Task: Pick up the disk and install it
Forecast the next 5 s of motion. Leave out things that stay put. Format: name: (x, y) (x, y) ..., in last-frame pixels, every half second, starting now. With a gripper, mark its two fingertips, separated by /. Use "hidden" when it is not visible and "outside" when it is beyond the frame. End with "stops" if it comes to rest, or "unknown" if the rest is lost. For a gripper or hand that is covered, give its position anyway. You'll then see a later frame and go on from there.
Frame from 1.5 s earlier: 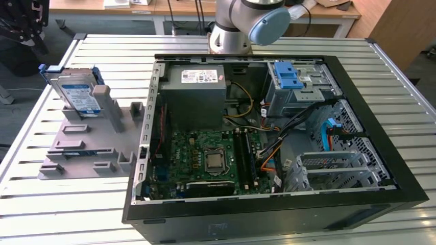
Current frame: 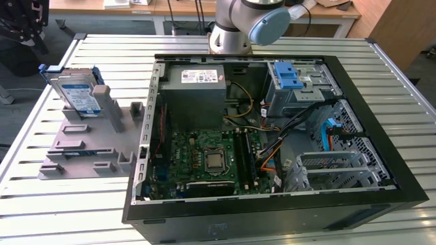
gripper: (43, 54)/(43, 55) (43, 54)/(43, 55) (43, 54)/(43, 55) (43, 54)/(43, 55) (43, 55)/(43, 55) (43, 55)/(43, 55) (43, 55)/(43, 56) (45, 56)/(45, 56) (48, 59)/(48, 59) (50, 59)/(46, 63) (53, 57)/(45, 67)

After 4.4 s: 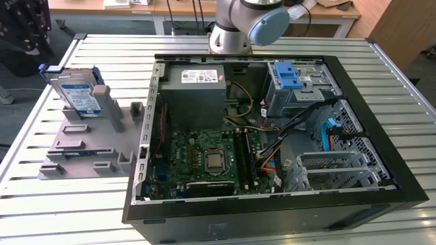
gripper: (49, 59)/(47, 62) (53, 57)/(45, 66) (55, 57)/(45, 71) (56, 59)/(46, 74) (57, 61)/(47, 76) (58, 62)/(49, 77) (60, 63)/(50, 78) (59, 64)/(49, 79) (60, 67)/(51, 82) stops

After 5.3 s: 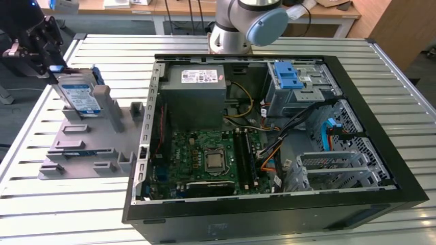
gripper: (63, 70)/(54, 84) (64, 71)/(55, 86) (65, 74)/(57, 88) (65, 76)/(58, 88) (65, 77)/(58, 89) stops

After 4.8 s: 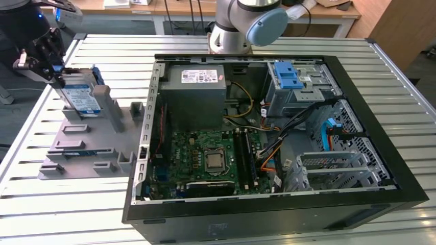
gripper: (65, 79)/(60, 89) (65, 80)/(60, 88) (65, 80)/(60, 88) (65, 80)/(60, 88) (64, 79)/(59, 87) (63, 77)/(58, 85) (62, 75)/(57, 84) (61, 74)/(56, 82) stops

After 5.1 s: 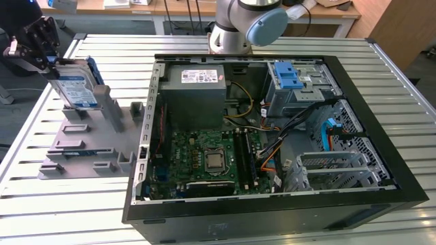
hard disk in blue caddy: (74, 84) (73, 83) (72, 82) (72, 82) (72, 82) (72, 81) (71, 80) (70, 80) (70, 78) stops
gripper: (59, 72)/(54, 80) (59, 71)/(54, 79) (58, 70)/(54, 78) (58, 70)/(53, 78) (58, 69)/(53, 78) (58, 69)/(53, 77) (57, 68)/(52, 76) (57, 67)/(51, 75) (56, 65)/(50, 74) stops

